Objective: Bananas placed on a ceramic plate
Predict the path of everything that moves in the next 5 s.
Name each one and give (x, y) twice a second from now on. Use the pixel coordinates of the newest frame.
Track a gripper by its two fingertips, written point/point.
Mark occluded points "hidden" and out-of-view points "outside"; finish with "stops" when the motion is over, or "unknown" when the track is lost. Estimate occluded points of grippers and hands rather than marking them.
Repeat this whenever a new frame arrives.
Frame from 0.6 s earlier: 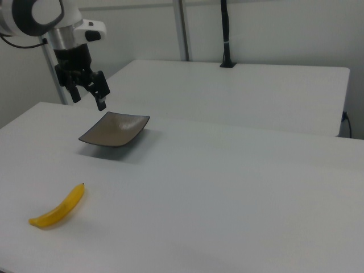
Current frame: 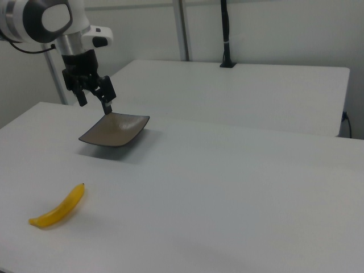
gripper: (108, 113)/(86, 106) (100, 118)/(77, 111) (73, 134)/(47, 131) (58, 164)/(31, 162) (66, 185)/(41, 182) (76, 190)/(53, 185) (77, 196)/(57, 192) (74, 200)/(60, 197) (72, 201)/(61, 198) stops

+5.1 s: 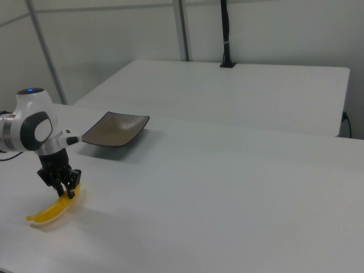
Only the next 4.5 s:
yellow banana: (57, 208) (59, 173) (74, 151) (93, 134) (104, 126) (111, 127) (115, 128) (117, 129) (119, 131) (119, 131)
gripper: (72, 198)/(63, 197) (73, 165)/(64, 165) (81, 132)/(72, 131) (105, 118)/(96, 117) (123, 118)/(115, 116) (127, 119)/(120, 115) (125, 123)/(119, 119) (130, 123)/(115, 112) (123, 106)/(106, 94) (93, 105)/(77, 96)

